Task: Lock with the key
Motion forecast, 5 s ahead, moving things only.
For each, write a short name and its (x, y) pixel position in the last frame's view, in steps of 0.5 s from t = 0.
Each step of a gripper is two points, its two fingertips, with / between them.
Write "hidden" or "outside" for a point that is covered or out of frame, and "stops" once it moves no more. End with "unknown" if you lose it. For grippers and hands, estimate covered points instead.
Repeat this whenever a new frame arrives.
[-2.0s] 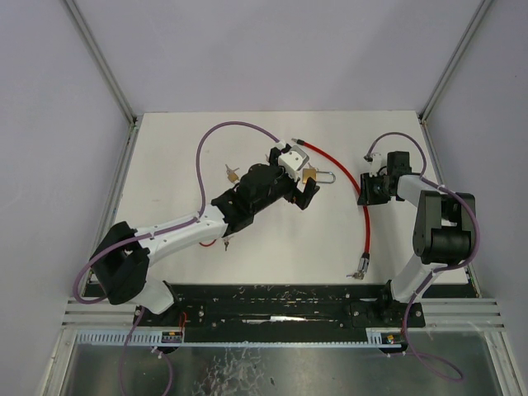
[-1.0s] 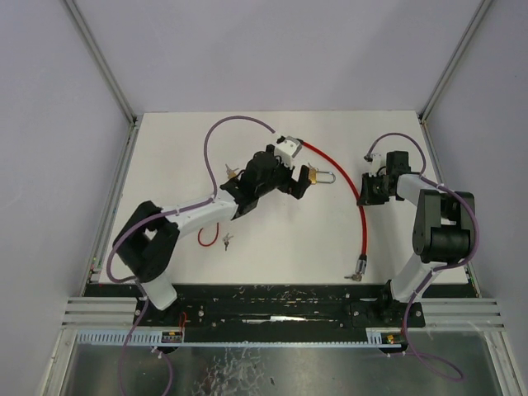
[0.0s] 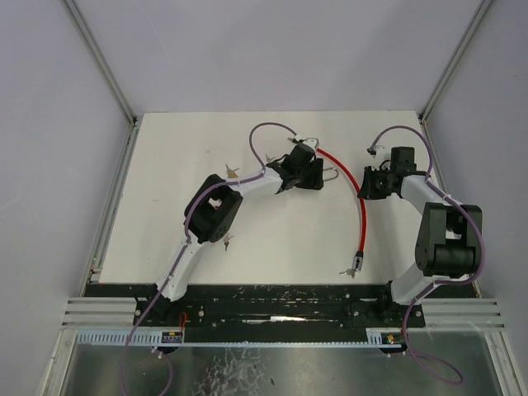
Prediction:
long red cable lock with keys: (359, 195) (359, 195) (359, 195) (358, 194) (352, 189) (346, 185) (341, 180) (338, 177) (334, 171) (322, 151) (325, 130)
robot's left gripper: (306, 180)/(319, 182) (298, 188)/(310, 191) (284, 170)/(296, 174) (281, 166)/(294, 171) (280, 163)/(295, 174) (298, 178)/(309, 187) (332, 189)/(344, 192) (336, 196)/(345, 197) (338, 188)/(339, 189) (321, 184)/(323, 186) (288, 179)/(289, 182)
robot's right gripper: (359, 196)/(361, 195) (360, 196)/(362, 195) (361, 203)/(364, 203) (362, 200)/(362, 200) (364, 181)/(364, 181) (348, 169)/(348, 169) (339, 176)/(339, 176) (333, 178)/(333, 178) (337, 168)/(347, 165) (350, 188)/(366, 168) (349, 198)/(365, 176)

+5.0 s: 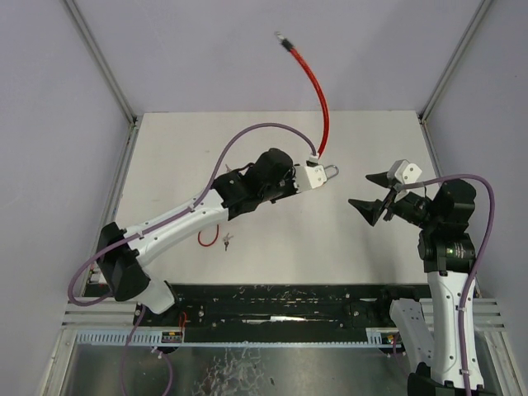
long red cable lock with keys: (326, 128) (315, 172) (320, 172) (323, 151) (326, 156) (337, 173) (351, 175) (364, 181) (358, 221) stops
robot's left gripper: (286, 179)/(287, 182) (263, 172)/(263, 175) (260, 158)/(262, 160) (265, 157)/(267, 159) (279, 163)/(281, 166) (288, 175)/(289, 178) (296, 183)/(297, 186) (266, 165)/(285, 187) (255, 181)/(273, 199) (254, 203)/(274, 218) (238, 208)/(262, 218)
robot's right gripper: (350, 198)/(366, 176) (352, 196)/(368, 173) (340, 206)/(353, 180) (346, 193)/(360, 171) (338, 185)/(351, 161) (333, 187)/(339, 155) (324, 181)/(326, 164) (340, 166)/(347, 152) (346, 153)/(346, 153) (327, 206)/(339, 186) (322, 202)/(331, 188)

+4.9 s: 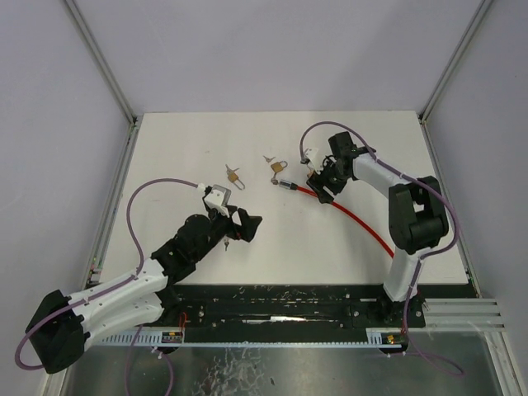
long red cable lock with keys: (358, 221) (358, 221) (358, 221) (356, 220) (347, 216) (335, 214) (325, 211) (323, 207) (319, 204) (317, 202) (316, 194)
robot's left gripper: (239, 208)/(262, 217) (239, 210)/(263, 219) (240, 210)/(263, 219) (249, 219)/(268, 228) (274, 203)/(287, 209) (287, 185)/(299, 187) (295, 170)/(298, 170) (292, 158)/(293, 158) (292, 157)/(293, 157) (296, 160)/(298, 160) (276, 170)/(295, 172)
robot's right gripper: (321, 202)/(331, 187) (325, 205)/(331, 196) (327, 203)/(331, 198) (329, 202)/(329, 202) (320, 187)/(320, 187) (309, 185)/(309, 185) (304, 185)/(304, 185) (308, 193)/(318, 170) (296, 188)/(306, 168) (295, 178)/(296, 174) (302, 173)/(303, 172)

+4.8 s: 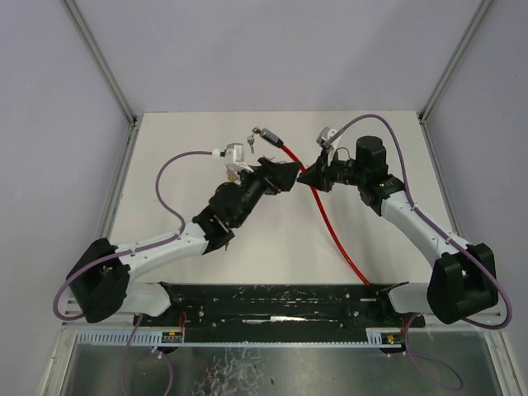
long red cable lock with keys: (316, 196) (317, 190) (318, 191) (306, 166) (293, 141) (301, 127) (313, 128) (328, 127) (334, 131) (327, 134) (321, 136)
robot's left gripper: (281, 165)/(300, 162) (289, 159)/(295, 175) (310, 153)/(308, 166) (318, 157)/(318, 159) (290, 112)/(292, 113) (300, 97)/(303, 97) (312, 98)/(316, 98) (284, 128)/(309, 147) (305, 112)/(303, 132) (316, 115)/(309, 131) (330, 119)/(325, 127)
robot's right gripper: (299, 177)/(299, 175) (303, 170)/(303, 168) (304, 179)/(303, 177) (301, 184)/(300, 178) (308, 165)/(319, 136) (295, 143)/(307, 113) (293, 136)/(294, 134) (304, 150)/(304, 147) (306, 165)/(305, 162) (300, 171)/(299, 168) (296, 178)/(295, 175)

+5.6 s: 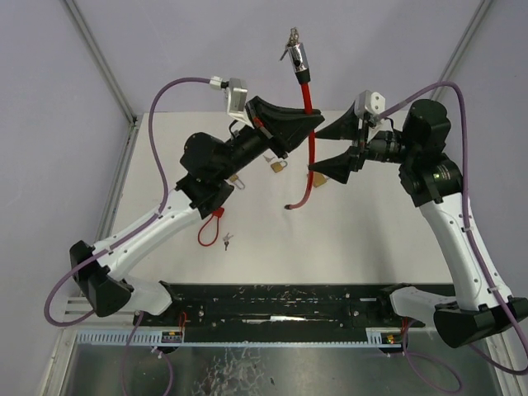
long red cable lock with keys: (312, 139) (314, 151) (317, 163) (319, 170) (319, 169) (319, 170) (317, 163) stops
robot's left gripper: (318, 109)/(320, 111) (324, 115)/(326, 116) (297, 113)/(308, 126) (313, 125)/(309, 142) (318, 131)/(314, 144) (327, 134)/(326, 138) (321, 115)/(322, 117) (320, 113)/(322, 114) (311, 115)/(316, 121) (325, 123)/(326, 125) (311, 113)/(312, 114)
robot's right gripper: (309, 165)/(314, 135) (297, 150)/(299, 140) (297, 164)/(297, 161) (300, 173)/(299, 170) (300, 174)/(299, 171) (298, 176)/(297, 173) (302, 168)/(304, 146) (296, 154)/(296, 153) (296, 158)/(296, 155) (297, 159)/(297, 157) (313, 175)/(319, 144)

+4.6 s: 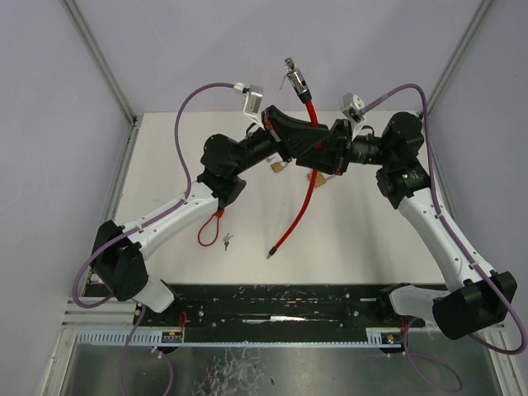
long red cable lock with keys: (315, 167) (313, 163) (311, 158) (311, 157) (307, 153) (300, 150) (301, 152) (308, 165) (302, 187) (308, 211) (307, 219)
robot's left gripper: (326, 124)/(326, 126) (307, 111)/(308, 112) (318, 116)/(318, 117) (322, 112)/(322, 113) (314, 103)/(314, 103) (309, 103)/(309, 104) (308, 105)/(308, 105) (291, 105)/(291, 106) (276, 146)/(277, 148) (286, 176)/(287, 178) (288, 183)/(288, 185)
robot's right gripper: (297, 159)/(297, 157) (320, 183)/(328, 149) (323, 240)/(319, 206) (314, 273)/(298, 245) (280, 262)/(260, 248) (273, 237)/(255, 230) (272, 222)/(264, 219) (263, 229)/(262, 227) (306, 208)/(306, 204) (318, 201)/(318, 198) (317, 202)/(317, 200)

